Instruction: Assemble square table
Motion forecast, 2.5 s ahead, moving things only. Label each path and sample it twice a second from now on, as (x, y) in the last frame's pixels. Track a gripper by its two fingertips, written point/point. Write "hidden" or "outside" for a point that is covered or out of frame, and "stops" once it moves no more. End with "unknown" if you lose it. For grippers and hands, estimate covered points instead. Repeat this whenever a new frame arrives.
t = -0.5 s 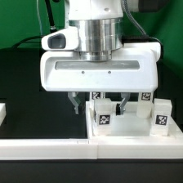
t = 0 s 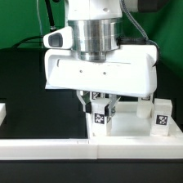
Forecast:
gripper: (92, 112)/(106, 115) (96, 109)/(102, 115) (97, 109)/(96, 116) (100, 109)/(94, 115) (102, 104)/(92, 116) (89, 86)/(78, 97)

